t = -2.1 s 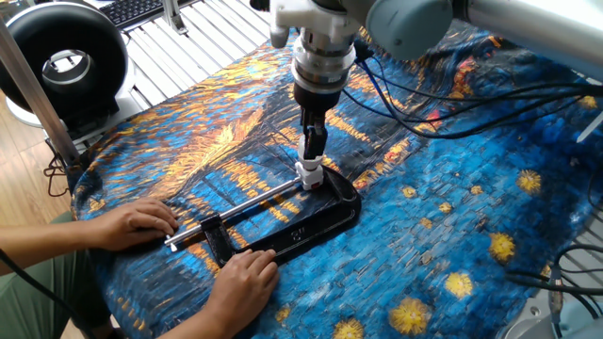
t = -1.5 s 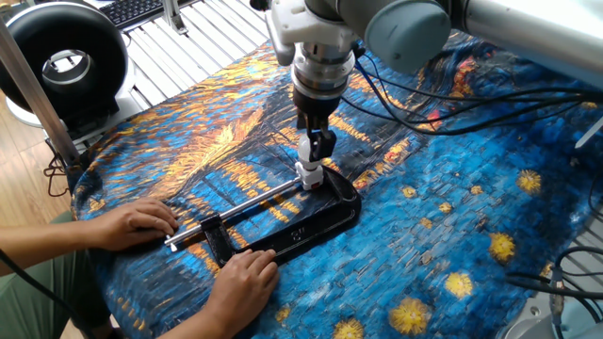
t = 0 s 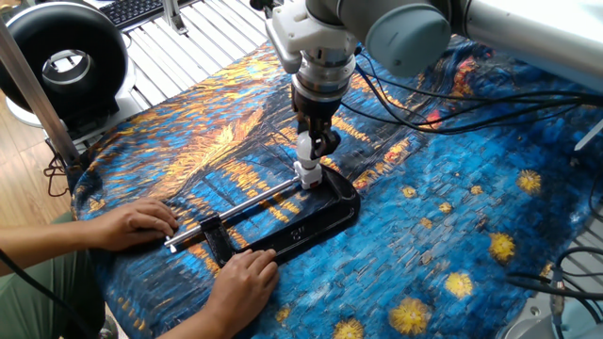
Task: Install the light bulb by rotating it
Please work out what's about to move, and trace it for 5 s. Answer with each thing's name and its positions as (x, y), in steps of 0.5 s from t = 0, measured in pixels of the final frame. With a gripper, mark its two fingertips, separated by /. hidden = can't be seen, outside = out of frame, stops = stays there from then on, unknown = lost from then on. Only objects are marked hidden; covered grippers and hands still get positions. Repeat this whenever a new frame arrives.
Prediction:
gripper: (315, 156)/(304, 135) (314, 156)/(306, 136) (314, 156)/(309, 138) (313, 157)/(312, 141) (311, 158)/(314, 145) (309, 159)/(315, 149) (307, 161)/(323, 143) (310, 165)/(327, 143) (316, 163)/(326, 137) (313, 162)/(309, 133) (313, 159)/(302, 132)

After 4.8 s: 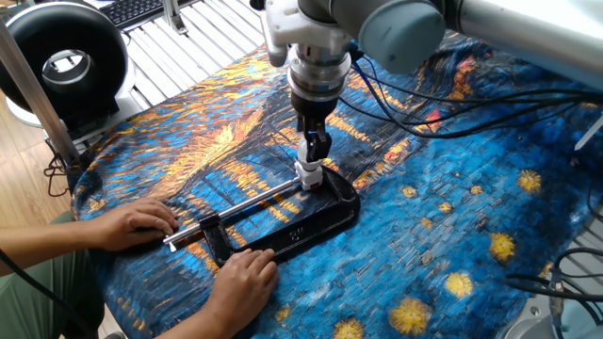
gripper: (312, 160)/(304, 132) (313, 158)/(303, 134) (314, 158)/(305, 137) (314, 159)/(308, 141) (312, 159)/(311, 144) (311, 156)/(315, 145) (305, 157)/(313, 147) (305, 162)/(322, 145) (306, 163)/(326, 144) (313, 160)/(326, 136) (314, 162)/(316, 135)

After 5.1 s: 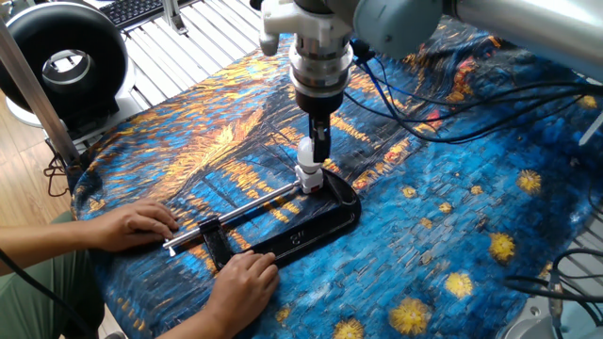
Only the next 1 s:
gripper: (318, 161)/(317, 133) (332, 148)/(333, 127) (327, 112)/(328, 111)

